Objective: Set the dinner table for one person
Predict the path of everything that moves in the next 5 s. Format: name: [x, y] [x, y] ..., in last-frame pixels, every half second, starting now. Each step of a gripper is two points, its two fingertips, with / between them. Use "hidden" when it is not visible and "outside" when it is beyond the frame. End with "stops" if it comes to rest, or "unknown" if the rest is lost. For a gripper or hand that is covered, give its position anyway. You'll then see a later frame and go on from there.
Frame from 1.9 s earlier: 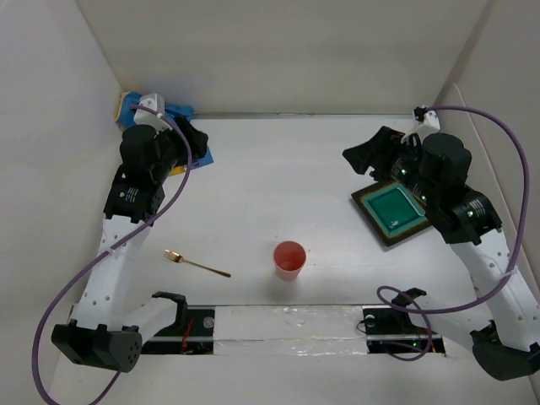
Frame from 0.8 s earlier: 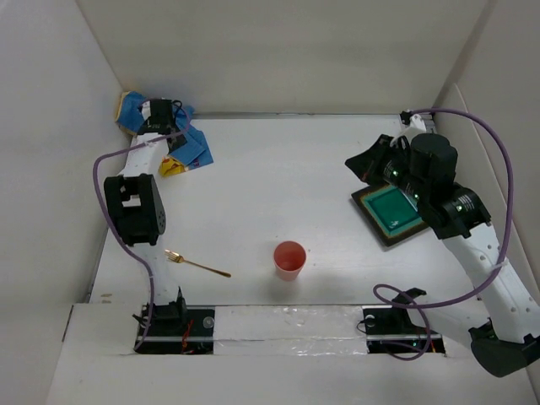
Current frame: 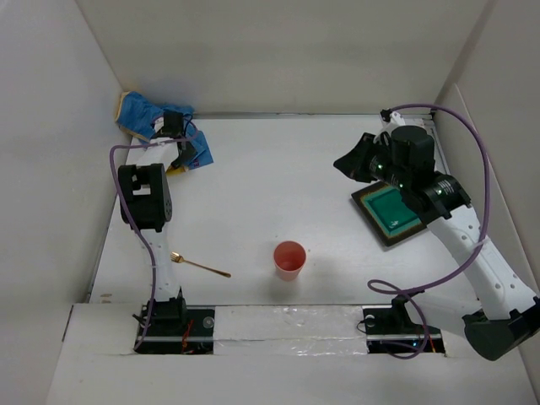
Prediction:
blue Pikachu placemat: [165, 135] [190, 144] [214, 153] [230, 161] [232, 161] [235, 162] [249, 158] [275, 151] [286, 148] [277, 131] [271, 139]
robot's left gripper: [182, 164]/[191, 158] [197, 162]/[199, 161] [255, 174]/[257, 173] [227, 145]/[229, 144] [215, 165]/[217, 165] [212, 166]/[214, 165] [205, 166]/[207, 165] [182, 91]/[185, 90] [198, 91]/[200, 89] [171, 69]/[172, 68] [197, 179]/[198, 178]
robot's right gripper: [334, 162]/[335, 162] [333, 162]/[333, 162] [328, 161]/[328, 161] [309, 164]/[315, 167] [283, 173]/[293, 176] [286, 176]/[289, 177] [288, 175]/[288, 175] [352, 93]/[352, 93] [376, 89]/[376, 89] [368, 64]/[368, 64] [343, 175]/[343, 175]

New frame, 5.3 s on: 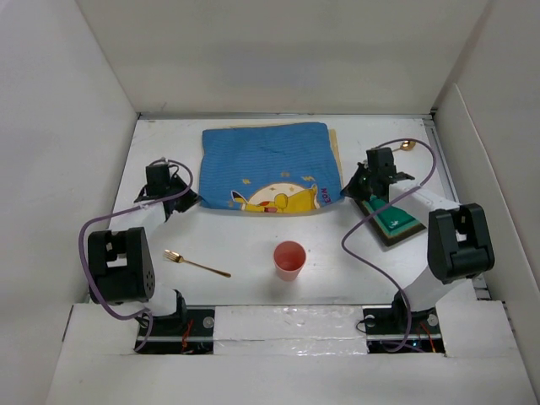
square green plate: [395, 208] [395, 208] [395, 208] [395, 208] [394, 208] [393, 205] [379, 167] [364, 124] [272, 160] [263, 171] [264, 176]
robot's left gripper: [199, 198]/[200, 197] [196, 208]/[197, 206] [187, 200]/[197, 194] [225, 187]/[227, 187] [231, 191]/[246, 194] [230, 191]/[245, 193] [226, 181]/[241, 181] [227, 155]/[244, 156] [216, 144]/[233, 143] [215, 159]/[233, 158] [216, 160]/[233, 160]
robot's right gripper: [341, 193]/[341, 193] [341, 213]/[341, 213] [353, 197]/[361, 203] [407, 217]/[411, 226] [411, 227]/[416, 251] [406, 211]/[408, 228] [418, 214]/[418, 214] [400, 141]/[400, 141] [296, 161]/[296, 161] [288, 165]/[288, 165] [289, 174]/[289, 174]

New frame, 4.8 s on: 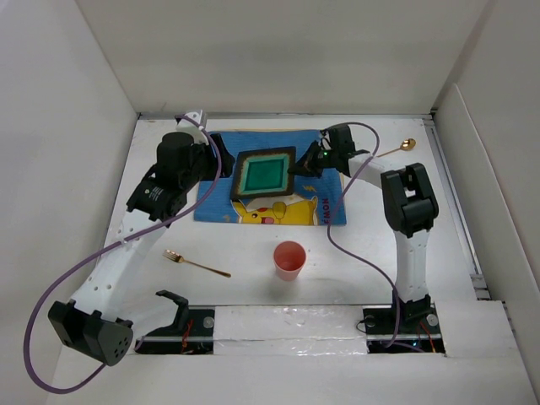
pink cup: [289, 260] [289, 260] [289, 260] [289, 260] [289, 260] [290, 239] [311, 143] [325, 138] stops
robot's left gripper: [216, 159]/[233, 158] [216, 164]/[233, 163] [218, 163]/[233, 162] [227, 163]/[230, 162] [228, 164]/[234, 164] [228, 167]/[234, 167] [228, 168]/[234, 167] [229, 169]/[236, 169] stops
robot's right gripper: [288, 171]/[288, 171] [290, 175]/[294, 180] [303, 173]/[311, 178] [295, 212]/[304, 210] [294, 245]/[303, 242] [301, 237]/[301, 237] [327, 133]/[327, 133] [343, 138]/[343, 138] [343, 139]/[345, 140] [354, 117]/[359, 120] [396, 136]/[400, 141]

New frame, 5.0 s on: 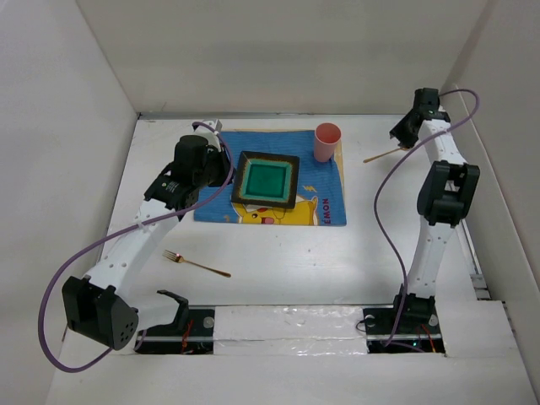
gold spoon: [391, 151] [391, 151] [391, 152] [390, 162] [386, 181] [385, 189] [367, 161] [325, 170] [313, 183] stops
robot's left gripper: [233, 170]/[235, 170] [231, 169]/[234, 169] [229, 169]/[232, 169] [223, 165]/[226, 165] [227, 169]/[230, 169] [226, 170]/[229, 170] [227, 170]/[230, 170] [209, 174]/[220, 169] [197, 219]/[205, 211] [195, 248]/[204, 238] [198, 261]/[205, 252]
robot's right gripper: [394, 138]/[400, 143] [391, 141]/[397, 147] [387, 151]/[390, 154] [389, 159]/[389, 159] [384, 189]/[387, 190] [387, 188]/[387, 188] [386, 151]/[386, 151] [312, 179]/[312, 179] [312, 185]/[312, 185] [309, 182]/[314, 183] [303, 176]/[317, 178]

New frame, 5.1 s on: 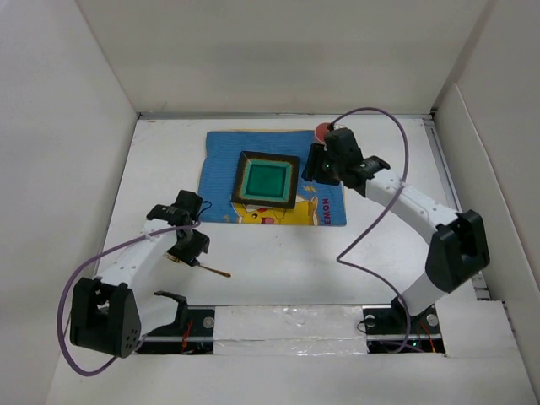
gold fork: [197, 264] [197, 264] [197, 264] [197, 264] [197, 264] [197, 264] [197, 255] [197, 240] [220, 160] [218, 171] [219, 178]
robot's left gripper: [197, 262]/[204, 253] [196, 268]/[202, 259] [196, 262]/[201, 252] [183, 175]/[185, 172] [179, 170]/[188, 162] [177, 176]/[190, 169] [177, 177]/[190, 170] [177, 178]/[189, 172] [186, 188]/[199, 182] [191, 192]/[203, 186] [190, 192]/[203, 186]
robot's right gripper: [304, 175]/[318, 177] [313, 168]/[326, 170] [320, 160]/[332, 160] [262, 230]/[263, 230] [205, 263]/[214, 255] [187, 263]/[196, 254] [196, 264]/[197, 263] [196, 235]/[196, 235] [222, 154]/[222, 154] [220, 170]/[220, 170] [219, 177]/[219, 177]

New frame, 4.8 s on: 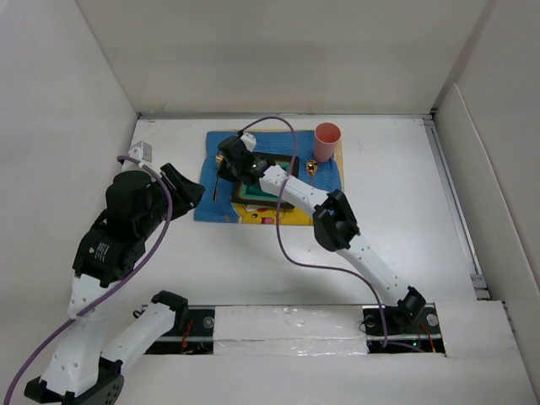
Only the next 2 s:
robot's left gripper: [191, 192]/[203, 186] [189, 194]/[202, 188] [183, 187]/[196, 180] [179, 156]/[200, 146] [179, 144]/[201, 134]
robot's right gripper: [219, 173]/[219, 173] [220, 183]/[222, 183] [207, 164]/[222, 169] [277, 129]/[303, 133] [397, 141]/[420, 157]

